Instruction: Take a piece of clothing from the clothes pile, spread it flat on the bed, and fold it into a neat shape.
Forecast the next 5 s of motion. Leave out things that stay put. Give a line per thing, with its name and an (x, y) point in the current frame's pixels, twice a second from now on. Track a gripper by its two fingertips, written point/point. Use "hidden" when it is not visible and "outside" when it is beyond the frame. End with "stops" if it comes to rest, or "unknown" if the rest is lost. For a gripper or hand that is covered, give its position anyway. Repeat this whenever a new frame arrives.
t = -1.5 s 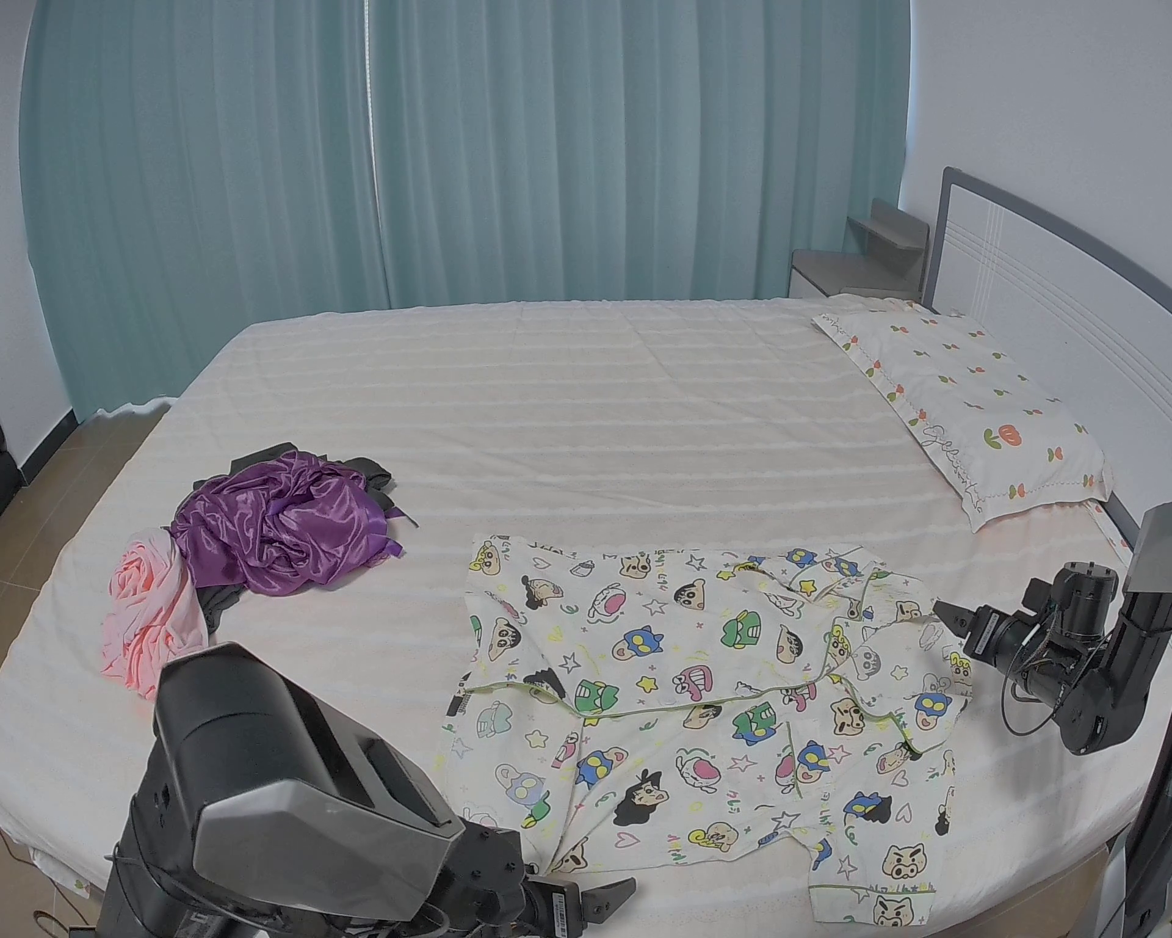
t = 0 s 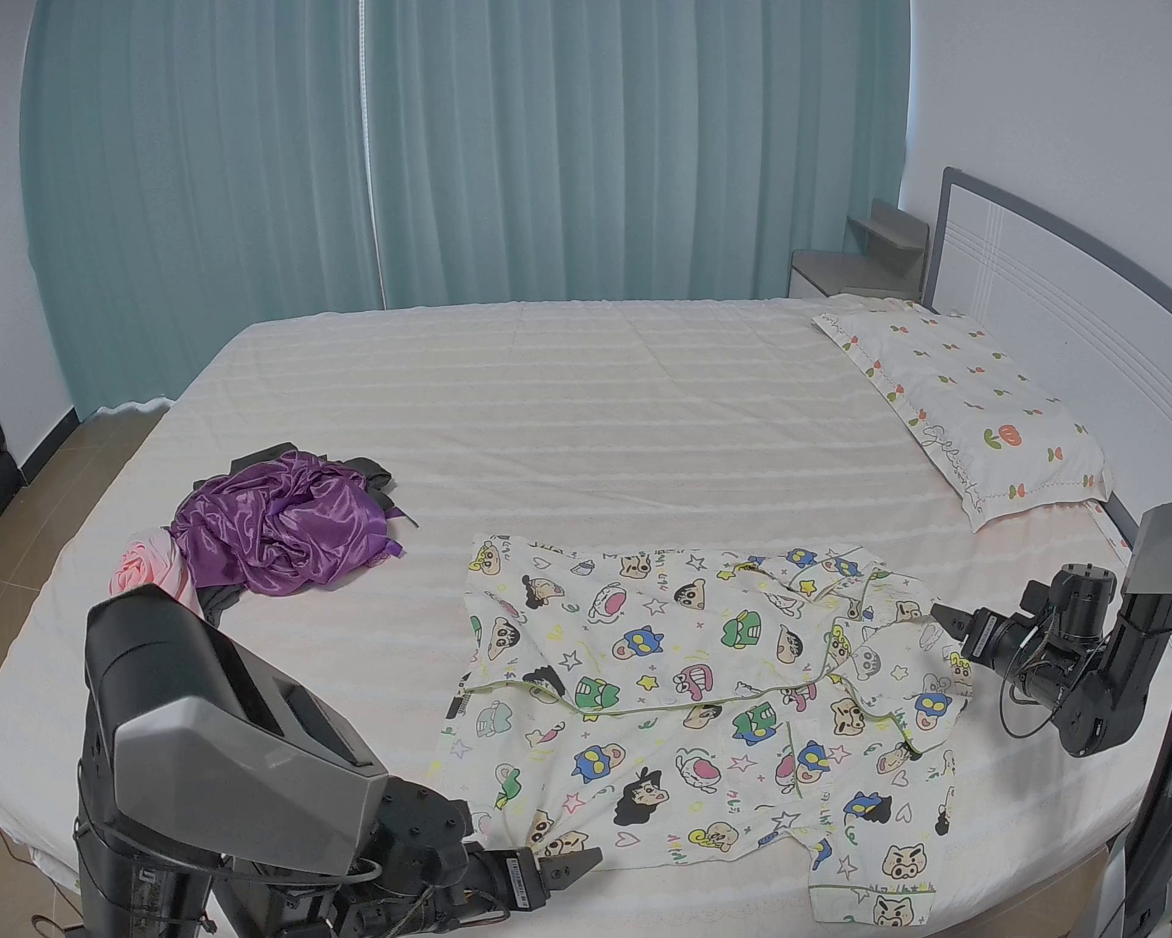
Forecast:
robot's left gripper: (518, 853)/(601, 850) (525, 862)/(614, 871) (504, 835)/(596, 841) (504, 786)/(594, 783) (569, 804)/(664, 813) (567, 894)/(657, 921) (529, 924)/outside (514, 801)/(600, 810) (511, 742)/(589, 727) (509, 815)/(589, 805) (529, 853)/(613, 845)

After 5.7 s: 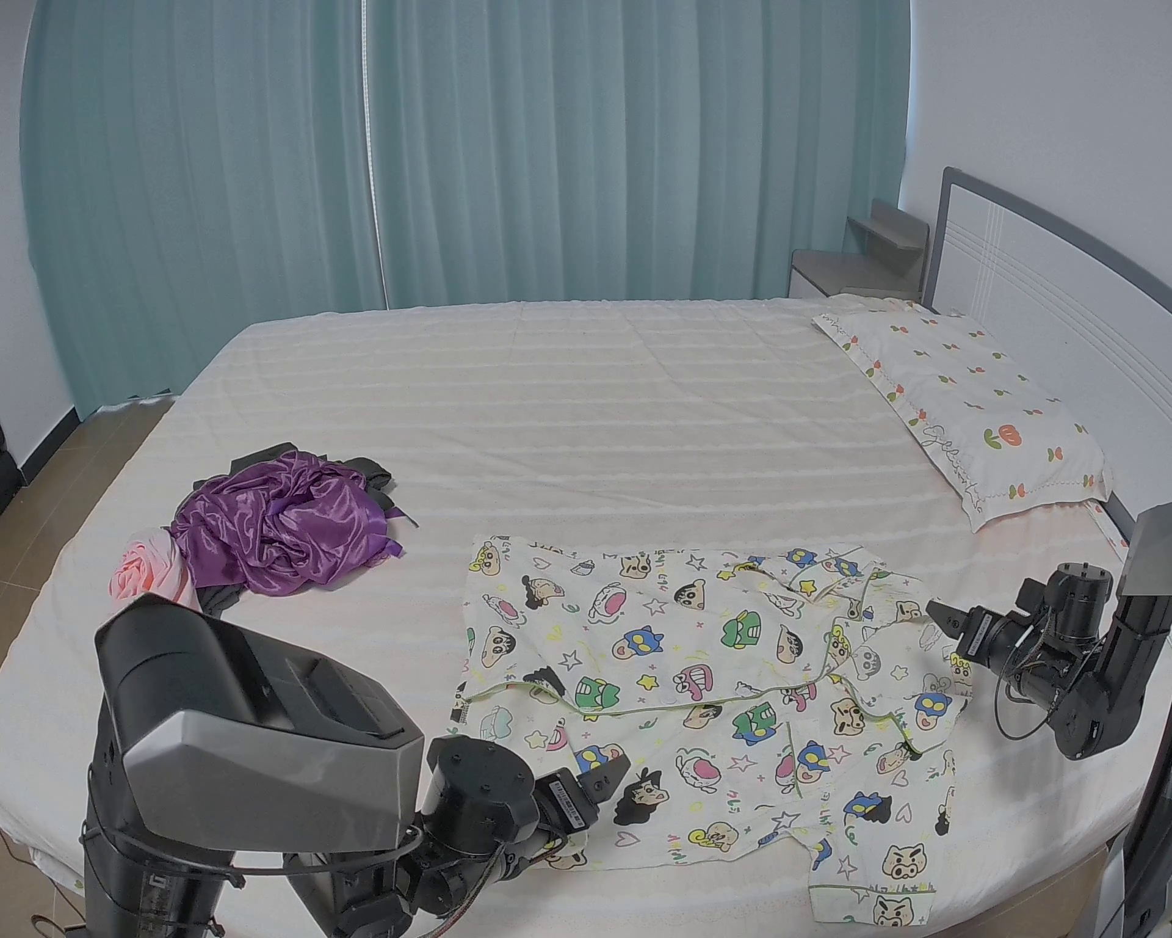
robot's left gripper: (538, 787)/(616, 755) (481, 706)/(560, 674) (430, 669)/(505, 637) (460, 745)/(529, 722) (462, 778)/(532, 771) (456, 795)/(527, 792) (483, 767)/(553, 760) (473, 694)/(544, 673) (450, 707)/(521, 697) (469, 763)/(536, 762) (489, 807)/(559, 816)

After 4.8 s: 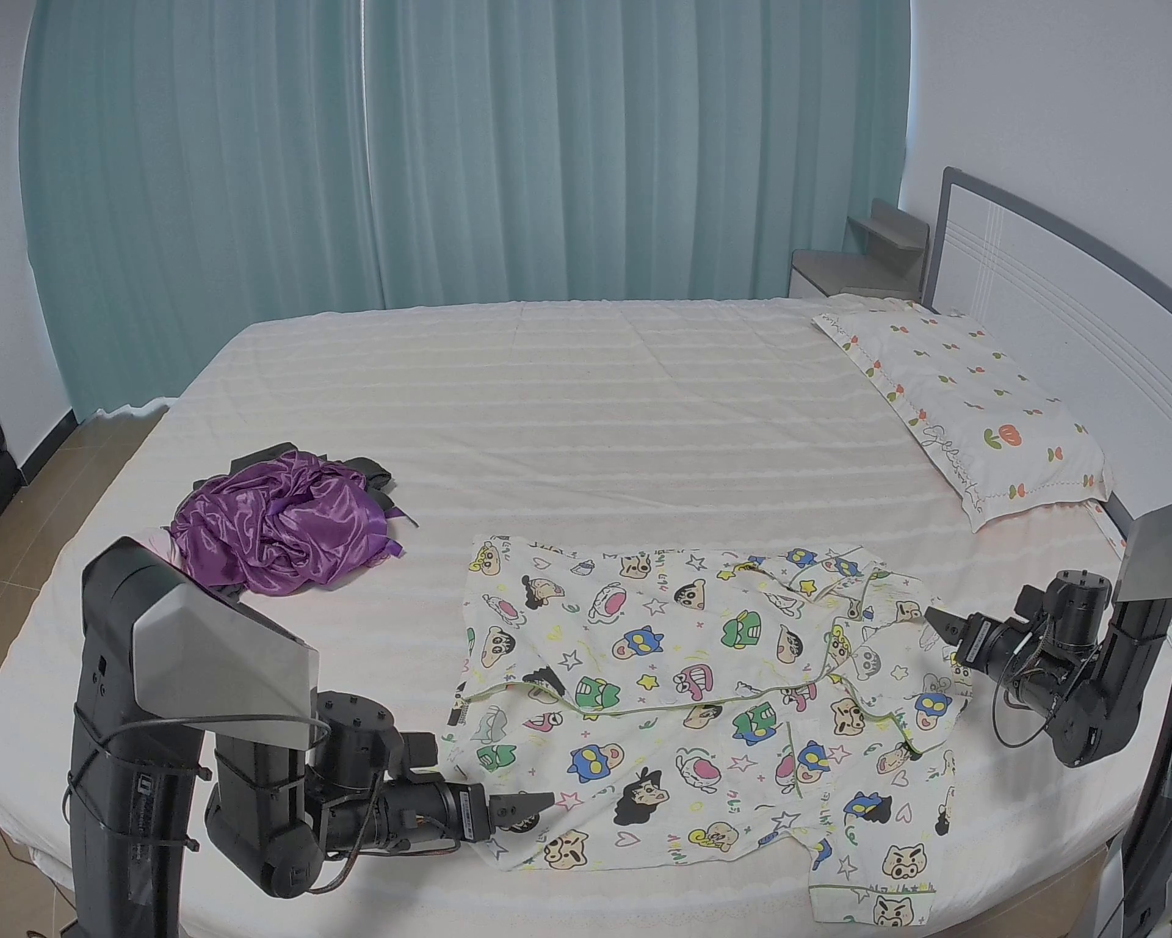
robot's left gripper: (482, 792)/(550, 799) (501, 848)/(573, 867) (465, 817)/(543, 839) (459, 769)/(535, 780) (458, 755)/(533, 759) (439, 773)/(512, 775) (456, 766)/(511, 761) (454, 742)/(457, 741) (452, 678)/(455, 677) (445, 652)/(449, 651) (416, 647)/(481, 640)

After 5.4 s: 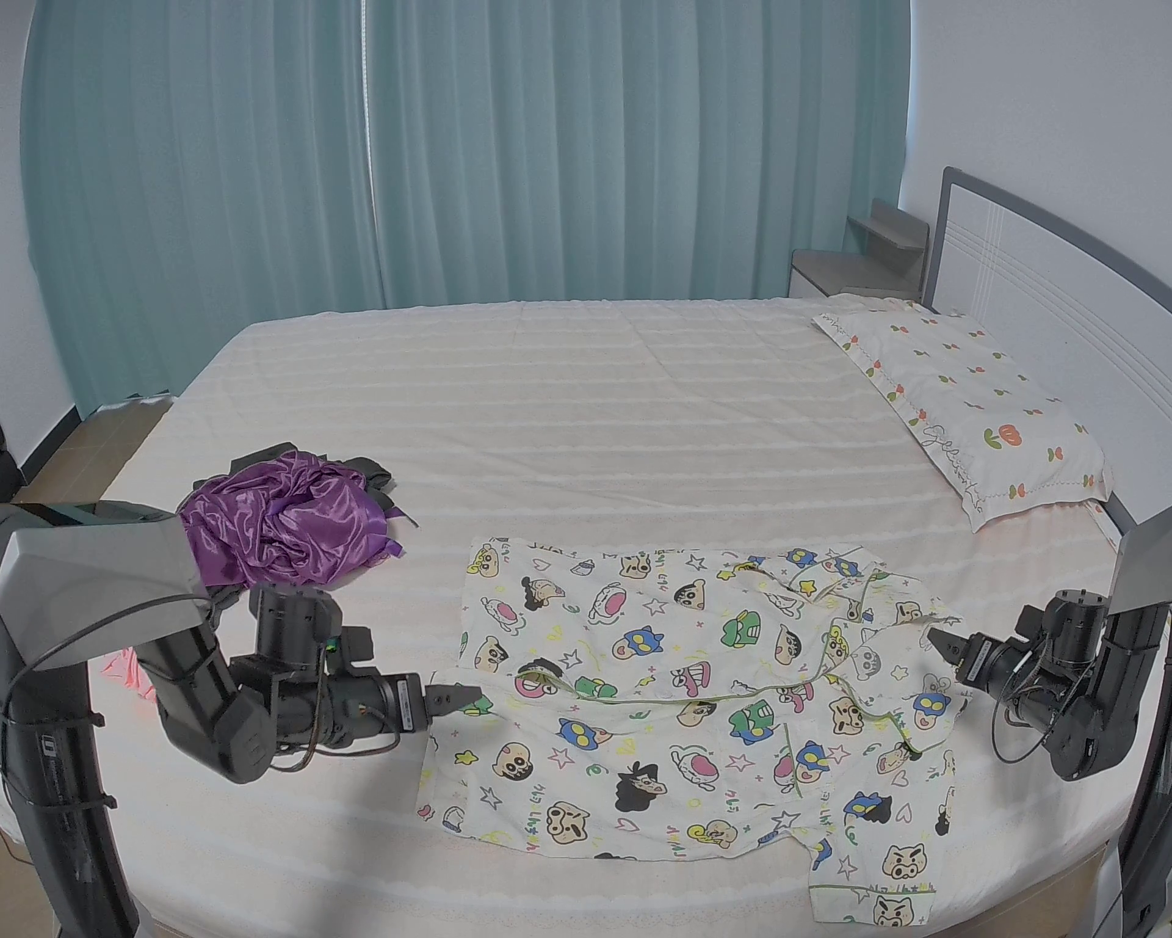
white cartoon-print pajama shirt: (701, 713) (701, 713) (701, 713) (699, 714) (698, 714) (698, 714) (700, 683) (698, 671) (697, 659) (696, 647) (696, 647)
robot's left gripper: (406, 707)/(475, 704) (425, 763)/(482, 797) (438, 796)/(492, 835) (427, 846)/(474, 897) (388, 844)/(436, 891) (382, 805)/(434, 812) (402, 807)/(469, 805) (391, 792)/(463, 768) (422, 767)/(494, 738) (456, 746)/(460, 745) (452, 750)/(456, 749)
robot's right gripper: (933, 632)/(985, 652) (932, 637)/(984, 656) (932, 636)/(984, 655) (933, 636)/(985, 655) (935, 641)/(987, 660) (932, 684)/(983, 700) (916, 759)/(968, 766) (908, 775)/(962, 775) (902, 779)/(956, 777) (889, 796)/(949, 790) (860, 826)/(924, 813)

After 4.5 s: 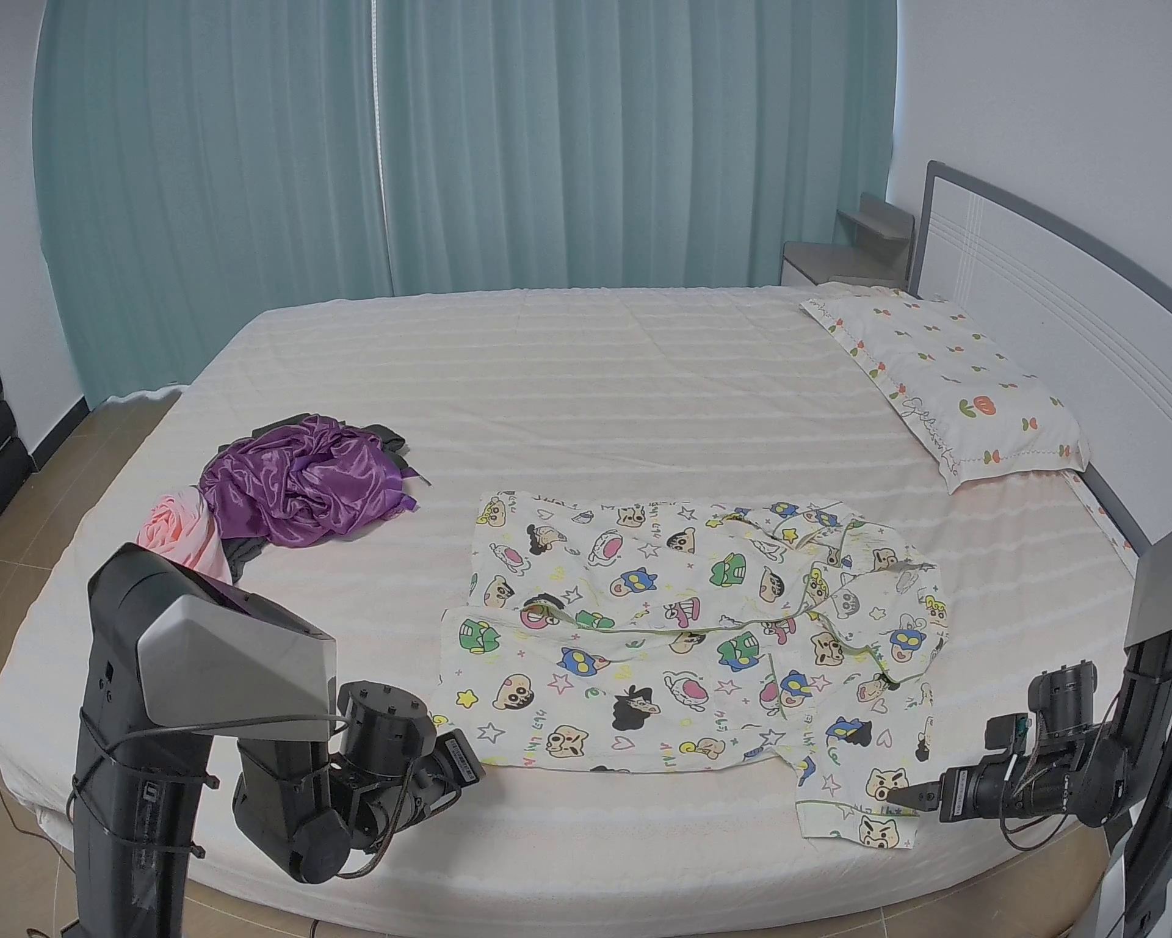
white cartoon-print pajama shirt: (696, 647) (696, 647) (696, 647) (696, 652) (692, 669) (687, 698) (685, 701) (685, 702) (679, 711) (670, 727) (662, 746)
robot's left gripper: (456, 746)/(460, 745) (452, 750)/(456, 749) (453, 756)/(456, 754) (445, 766)/(449, 765) (438, 798)/(441, 798) (429, 855)/(434, 855) (408, 861)/(465, 865) (391, 772)/(473, 762) (385, 705)/(443, 661) (399, 710)/(454, 662) (402, 718)/(460, 671)
robot's right gripper: (889, 796)/(949, 790) (860, 826)/(924, 813) (895, 816)/(899, 815) (920, 836)/(923, 836) (947, 842)/(951, 841) (956, 854)/(959, 852) (931, 866)/(984, 839) (934, 831)/(999, 800) (949, 688)/(1010, 687) (919, 622)/(974, 648) (865, 596)/(919, 638)

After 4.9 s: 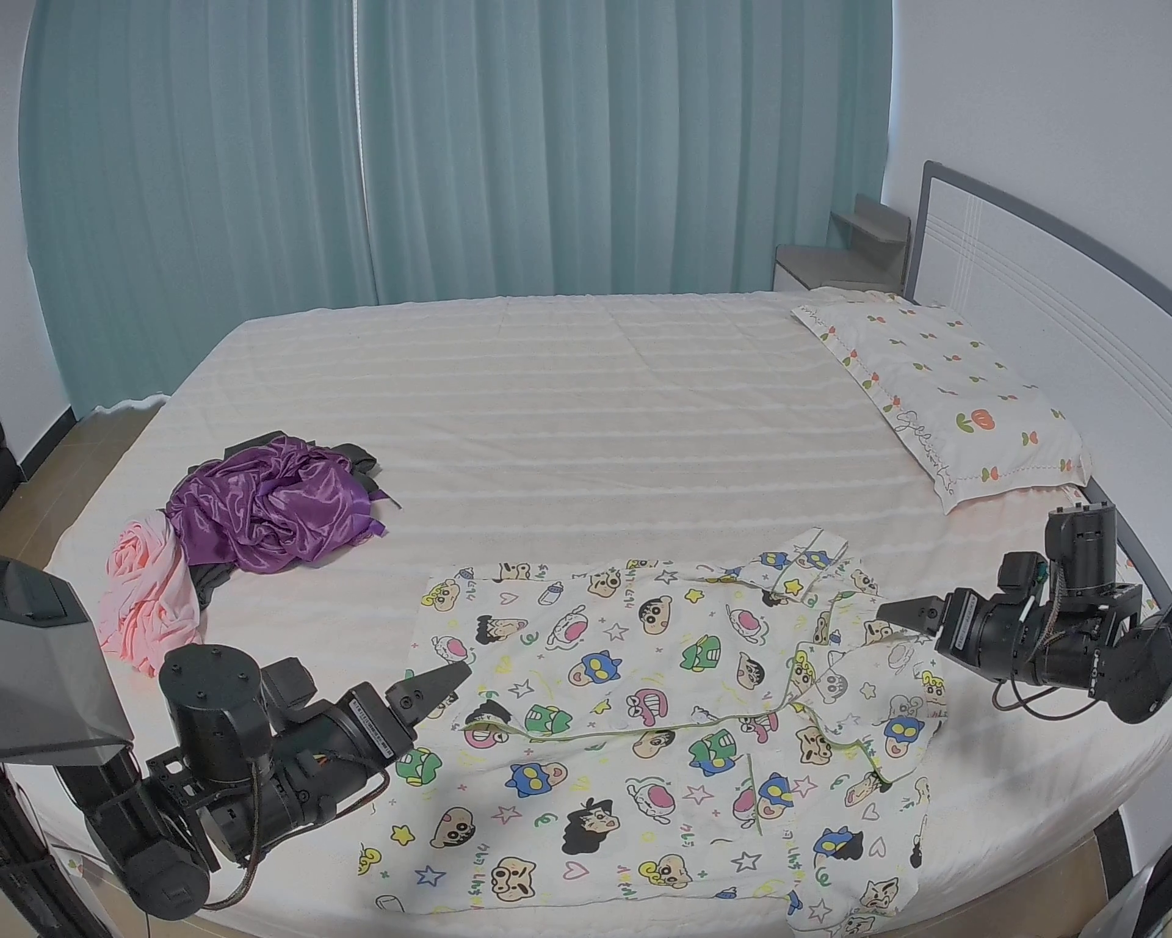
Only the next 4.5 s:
white cartoon-print pajama shirt: (663, 740) (661, 766) (661, 782) (661, 782) (663, 778) (664, 775) stops
robot's left gripper: (402, 716)/(460, 669) (403, 724)/(462, 678) (404, 732)/(465, 687) stops
robot's right gripper: (876, 609)/(932, 643) (808, 588)/(864, 635) (767, 581)/(822, 626) (750, 601)/(805, 642) (754, 503)/(801, 549) (775, 445)/(811, 498) (800, 507)/(847, 543) (806, 550)/(832, 564) (839, 527)/(840, 528) (851, 514)/(854, 516)

